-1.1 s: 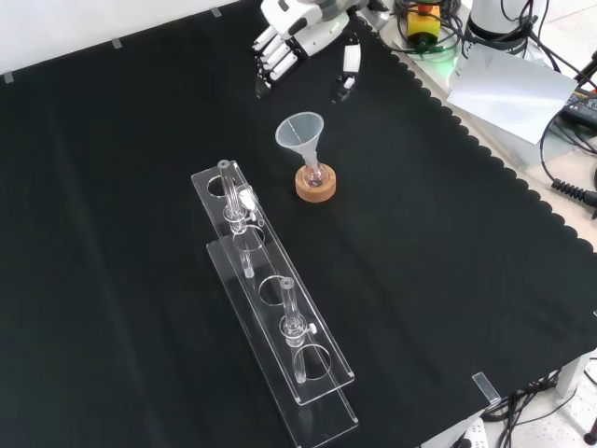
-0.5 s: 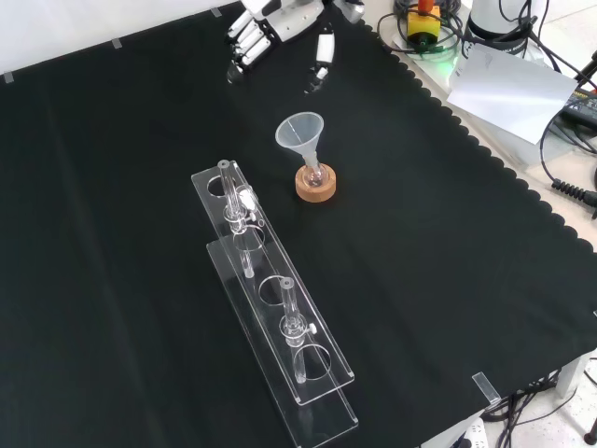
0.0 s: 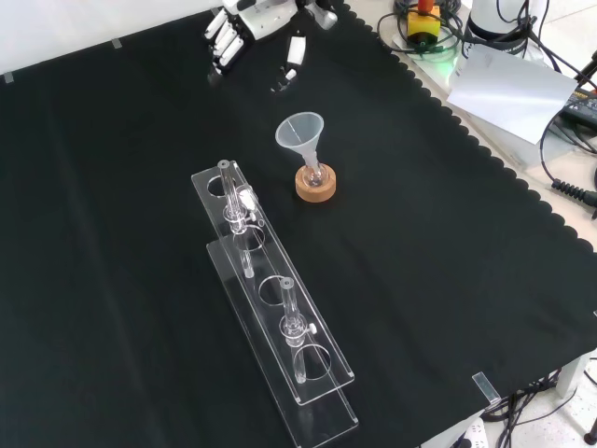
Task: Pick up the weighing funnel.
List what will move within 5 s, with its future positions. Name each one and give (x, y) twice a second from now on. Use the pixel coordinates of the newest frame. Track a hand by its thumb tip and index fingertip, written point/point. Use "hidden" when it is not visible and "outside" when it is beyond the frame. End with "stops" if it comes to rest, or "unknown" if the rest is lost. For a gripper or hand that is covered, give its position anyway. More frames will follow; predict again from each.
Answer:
white five-fingered robot hand: (274, 90)/(213, 81) (255, 87)/(195, 78) (244, 112)/(191, 110) (243, 119)/(190, 119) (250, 137)/(200, 141) (253, 151)/(205, 156) (255, 162)/(207, 167) (256, 172)/(210, 175) (258, 179)/(213, 181) (259, 185)/(215, 188) (261, 190)/(217, 193)

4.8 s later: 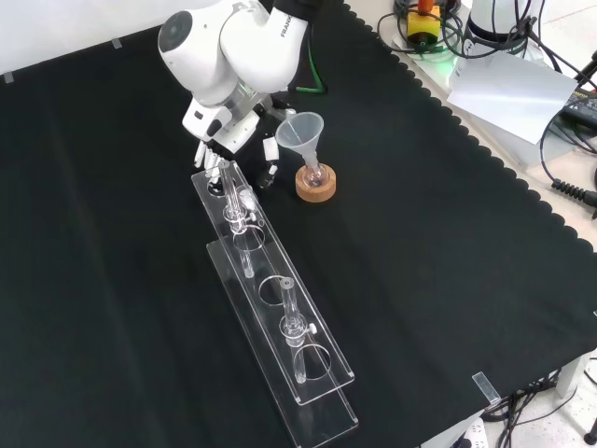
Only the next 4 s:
small glass weighing funnel: (249, 203) (249, 203) (249, 203) (249, 203) (249, 203) (249, 203) (242, 188) (235, 173) (228, 158)
white five-fingered robot hand: (260, 189)/(216, 191) (262, 193)/(219, 195) (264, 195)/(222, 198) (263, 197)/(223, 199) (262, 198)/(224, 201) (261, 199)/(224, 202) (254, 185)/(218, 187) (247, 171)/(212, 172) (241, 157)/(206, 158)

